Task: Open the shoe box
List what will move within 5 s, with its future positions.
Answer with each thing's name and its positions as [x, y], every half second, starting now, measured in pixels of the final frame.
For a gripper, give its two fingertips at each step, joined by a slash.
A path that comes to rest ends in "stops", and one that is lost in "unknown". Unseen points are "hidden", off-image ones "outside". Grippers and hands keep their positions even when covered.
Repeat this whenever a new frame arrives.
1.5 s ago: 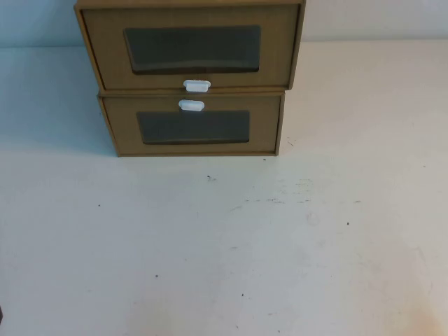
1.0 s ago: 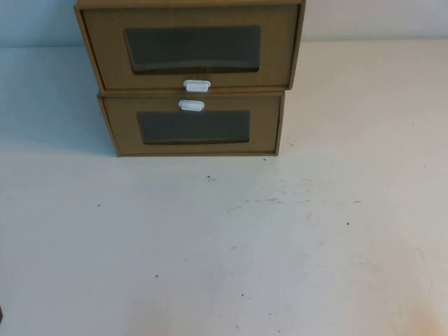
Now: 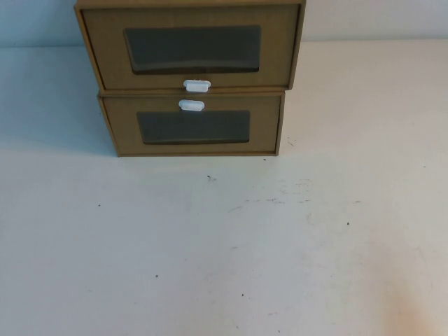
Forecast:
brown cardboard shoe box drawer: [192, 48] [192, 48] [192, 48] [192, 48] [192, 48] [192, 48] [192, 48] [193, 58] stops
left gripper: outside outside outside outside outside outside outside [182, 6]/[182, 1] [151, 2]/[148, 0] [157, 2]/[154, 0] [174, 2]/[172, 0]
right gripper: outside outside outside outside outside [404, 46]/[403, 62] [252, 133]/[250, 142] [200, 128]/[202, 141] [202, 121]/[201, 143] [203, 111]/[202, 134] [202, 99]/[201, 122]

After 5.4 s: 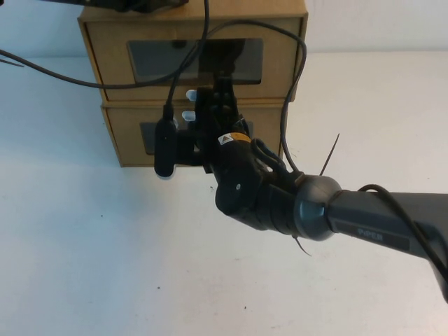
brown cardboard shoe box drawer: [194, 60] [194, 60] [194, 60] [193, 61] [189, 67] [187, 83] [183, 91] [187, 100] stops
left gripper: [188, 3]/[186, 0] [188, 3]/[186, 0] [195, 3]/[193, 0] [189, 2]/[187, 0] [167, 1]/[163, 0] [161, 1]/[158, 0] [160, 1]/[157, 0] [160, 1]/[157, 0] [160, 1]/[157, 0] outside outside
right gripper: [201, 89]/[201, 112] [196, 89]/[196, 100] [196, 90]/[196, 98] [192, 95]/[192, 102] [186, 111]/[186, 119] [187, 147]/[187, 155] [184, 164]/[184, 171] [190, 183]/[190, 191] [192, 189]/[192, 197] [190, 182]/[189, 200] [190, 185]/[183, 213]

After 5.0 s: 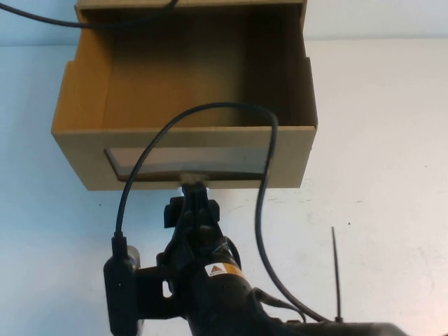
left gripper: outside outside outside outside outside [1, 253]/[8, 266] [19, 288]/[30, 292] [0, 300]/[4, 300] [0, 304]/[6, 305] [1, 309]/[8, 310] [1, 311]/[8, 312]
right gripper: [190, 185]/[183, 213] [168, 192]/[164, 224] [226, 131]/[221, 158] [335, 33]/[325, 50] outside outside outside outside outside outside outside

